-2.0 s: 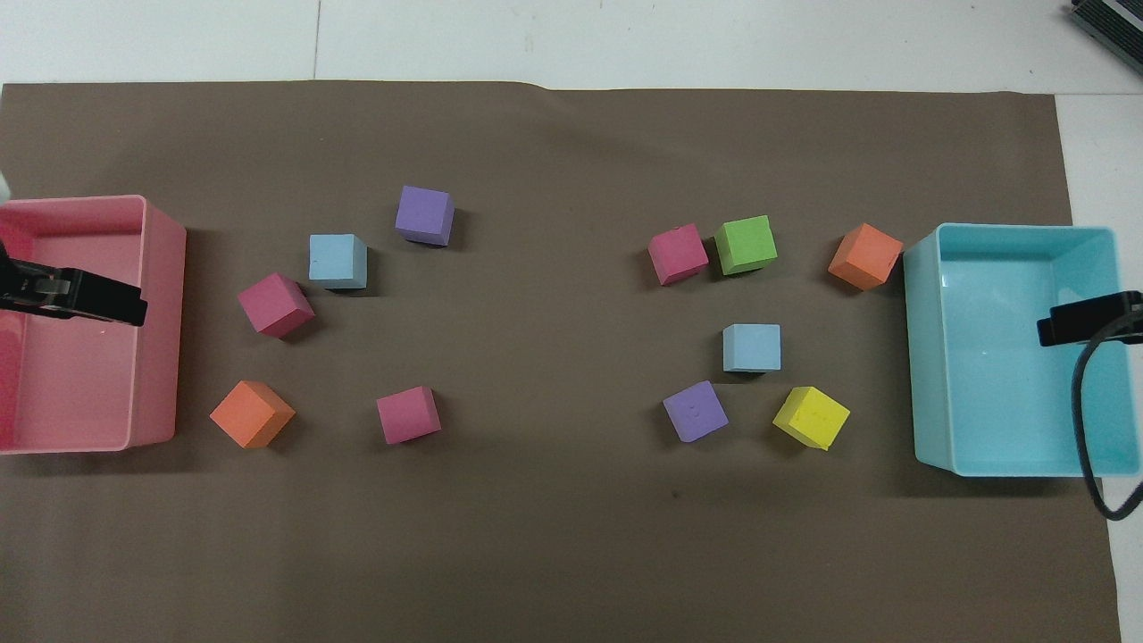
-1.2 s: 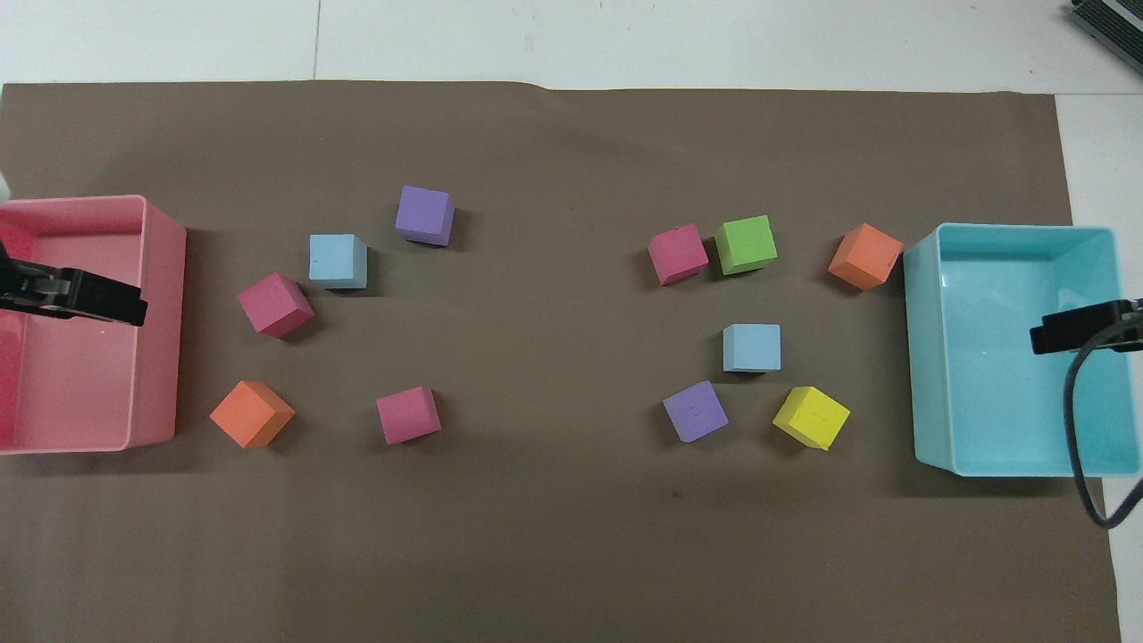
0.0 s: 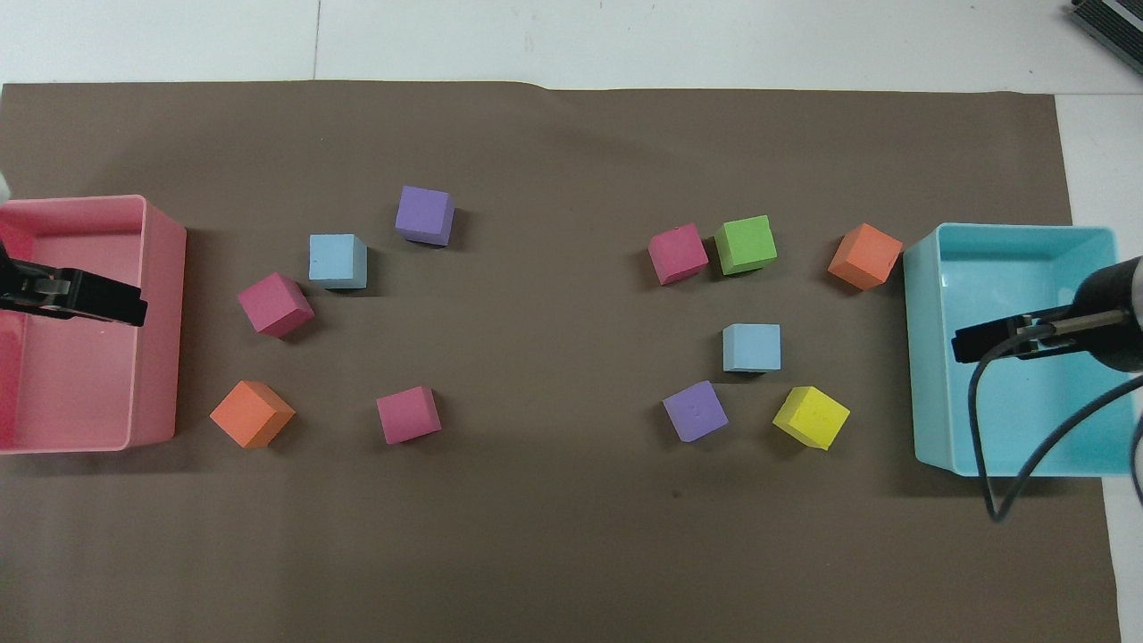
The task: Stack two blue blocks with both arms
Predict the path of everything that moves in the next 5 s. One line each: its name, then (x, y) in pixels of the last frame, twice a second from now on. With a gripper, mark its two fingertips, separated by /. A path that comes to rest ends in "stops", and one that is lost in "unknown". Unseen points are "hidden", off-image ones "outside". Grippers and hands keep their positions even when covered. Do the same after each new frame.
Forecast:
light blue block: (752, 348) (752, 348) (752, 348) (752, 348) (752, 348) (752, 348) (754, 347) (755, 326) (726, 297) (592, 321) hidden
robot's left gripper: (131, 311)/(26, 300) (133, 309)/(27, 299) (126, 302)/(19, 291) (112, 301)/(4, 292) (90, 300)/outside (97, 300)/outside (98, 300)/outside (99, 300)/outside (100, 300)/outside (109, 301)/(2, 292) (112, 301)/(5, 292)
robot's right gripper: (1058, 335)/(962, 348) (939, 327)/(856, 337) (842, 318)/(770, 324) (797, 334)/(732, 335) (787, 340)/(725, 341) (784, 345)/(723, 345) (771, 346)/(731, 347) (774, 323)/(734, 325) (749, 294)/(703, 299) (609, 320)/(567, 320) (573, 335)/(531, 334)

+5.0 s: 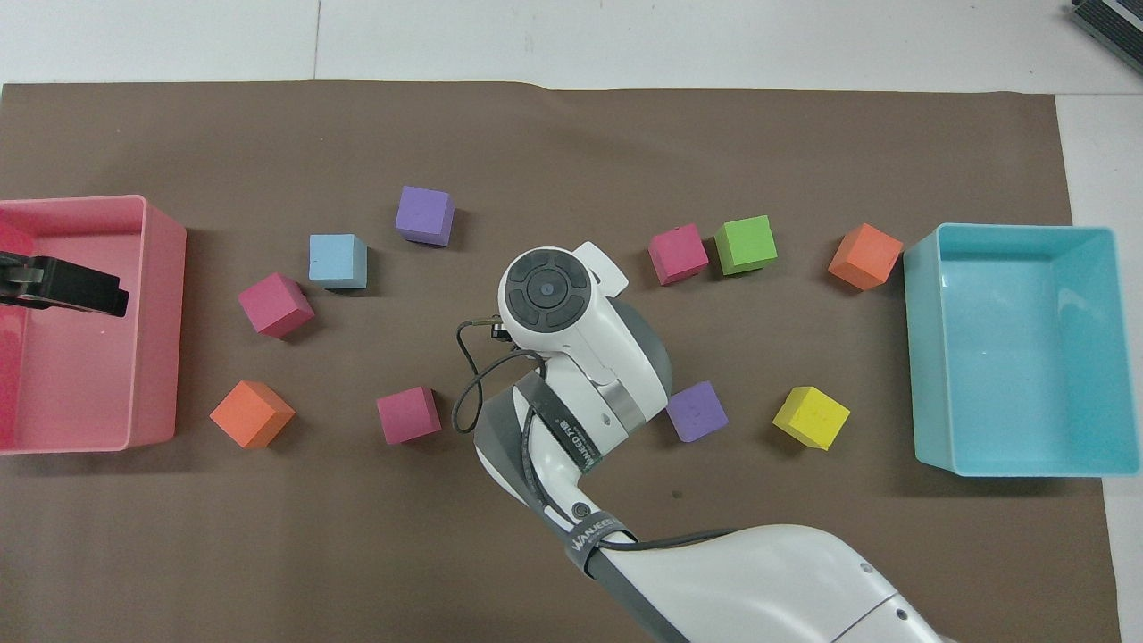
robot's left gripper: (112, 301)/(5, 292) (112, 280)/(5, 271) (119, 277)/(14, 267) (165, 239)/(67, 229) (246, 207)/(159, 195) (324, 185)/(246, 180) (352, 212)/(283, 211) (362, 236)/(297, 237) (369, 253)/(306, 255) (368, 253)/(306, 254) (358, 254)/(320, 255)
robot's right gripper: (573, 335)/(531, 334) (583, 334)/(542, 333) (587, 331)/(547, 332) (590, 332)/(545, 335) (603, 312)/(539, 320) (630, 291)/(563, 292) (650, 282)/(588, 278) (663, 285)/(611, 285) (647, 305)/(632, 306) (627, 325)/(626, 324) (623, 313)/(623, 313)

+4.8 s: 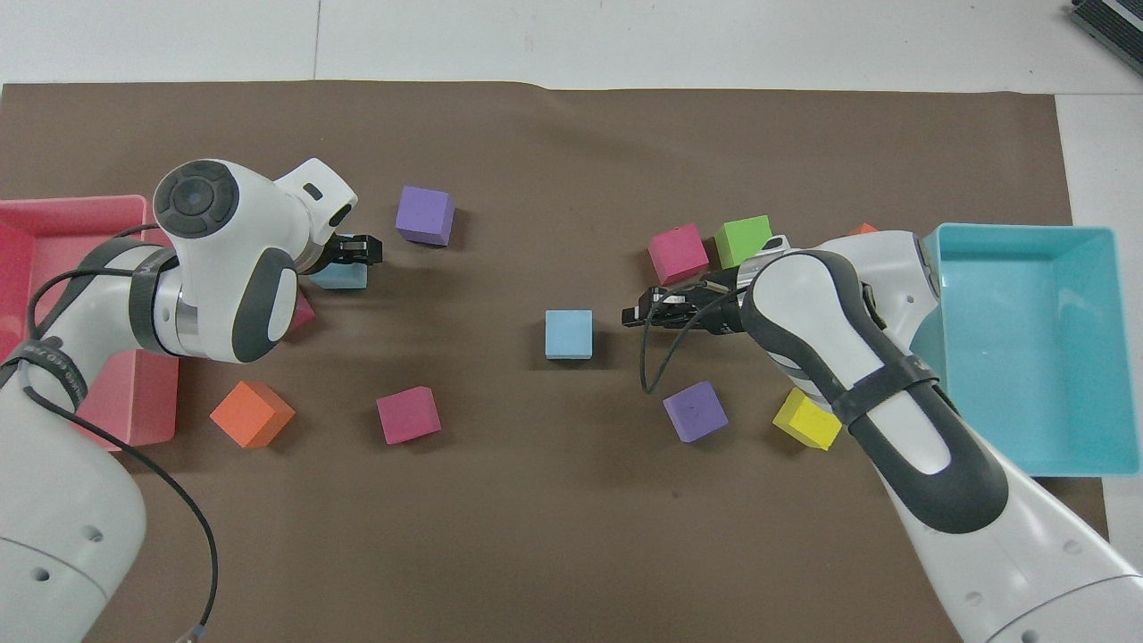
light blue block: (338, 261) (339, 262) (338, 249) (373, 254) (454, 280) (511, 298) hidden hidden hidden hidden hidden
robot's left gripper: (367, 253)/(309, 255) (358, 254)/(321, 255) (349, 237)/(310, 239) (393, 245)/(352, 247) (483, 275)/(442, 277) (552, 302)/(510, 303) (583, 325)/(542, 325) stops

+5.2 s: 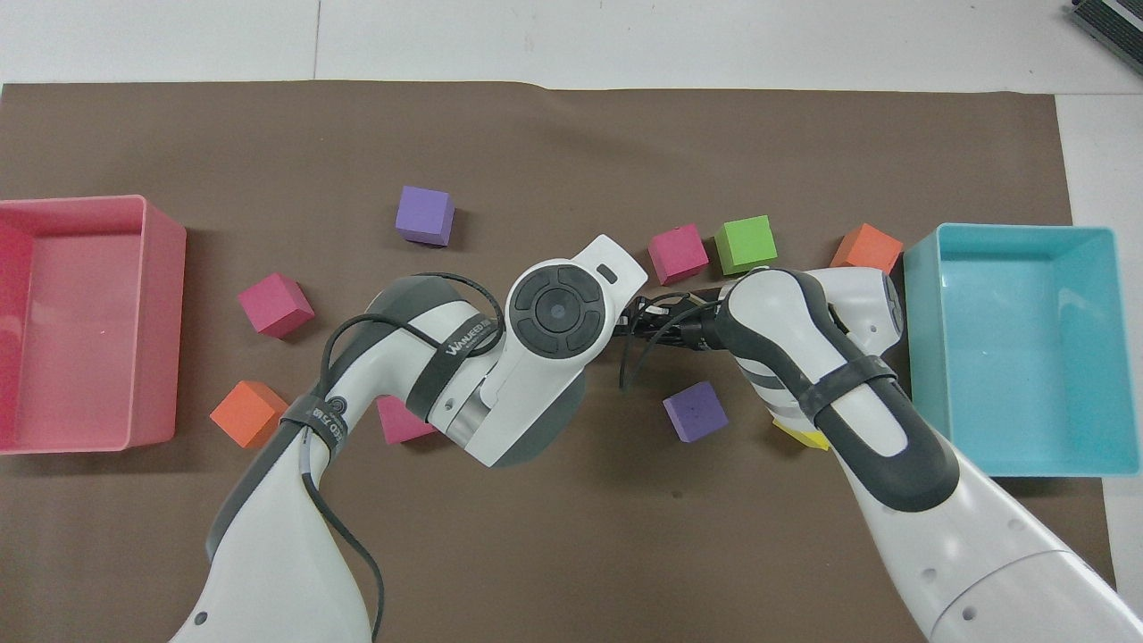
robot's left gripper: (595, 319)/(543, 320) (601, 310)/(533, 313) (523, 295)/(448, 298) (366, 304)/(286, 298) (234, 278)/(141, 265) (120, 269)/(14, 257) (108, 267)/(3, 258) (109, 290)/(4, 281) stops
robot's right gripper: (611, 328)/(611, 327) (611, 327)/(610, 327) (618, 323)/(618, 323) (693, 308)/(670, 310) (845, 296)/(789, 314) (939, 294)/(869, 312) (1033, 316)/(951, 321) (1115, 341)/(1028, 338) outside/(1072, 330) outside/(1040, 327) (1141, 332)/(1039, 336)

